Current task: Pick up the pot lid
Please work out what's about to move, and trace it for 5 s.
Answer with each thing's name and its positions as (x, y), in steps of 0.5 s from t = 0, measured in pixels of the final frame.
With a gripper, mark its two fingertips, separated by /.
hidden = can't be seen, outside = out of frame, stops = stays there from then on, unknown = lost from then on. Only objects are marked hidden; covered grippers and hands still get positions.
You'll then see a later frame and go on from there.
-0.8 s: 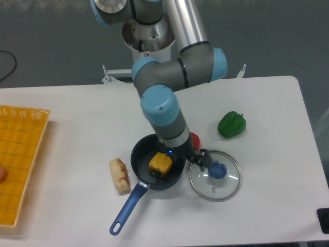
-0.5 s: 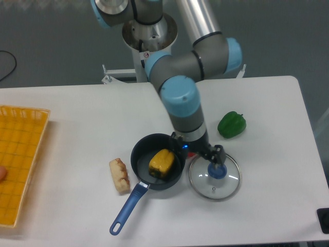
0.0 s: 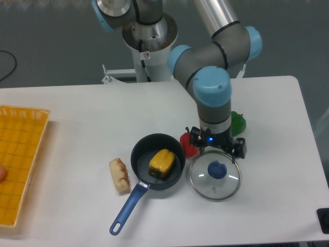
glass pot lid with blue knob: (215, 175) (215, 175) (215, 175) (215, 175) (215, 175) (215, 175) (215, 175) (217, 177) (217, 173) (217, 169) (214, 161)
gripper: (232, 161)/(203, 153) (248, 156)/(218, 151) (247, 161)/(218, 157) (237, 169)/(209, 163) (231, 172)/(204, 166) (232, 173)/(205, 167) (229, 174)/(206, 168) (228, 175)/(209, 170) (226, 174)/(211, 170) (228, 168)/(213, 164) (224, 158)/(209, 152)

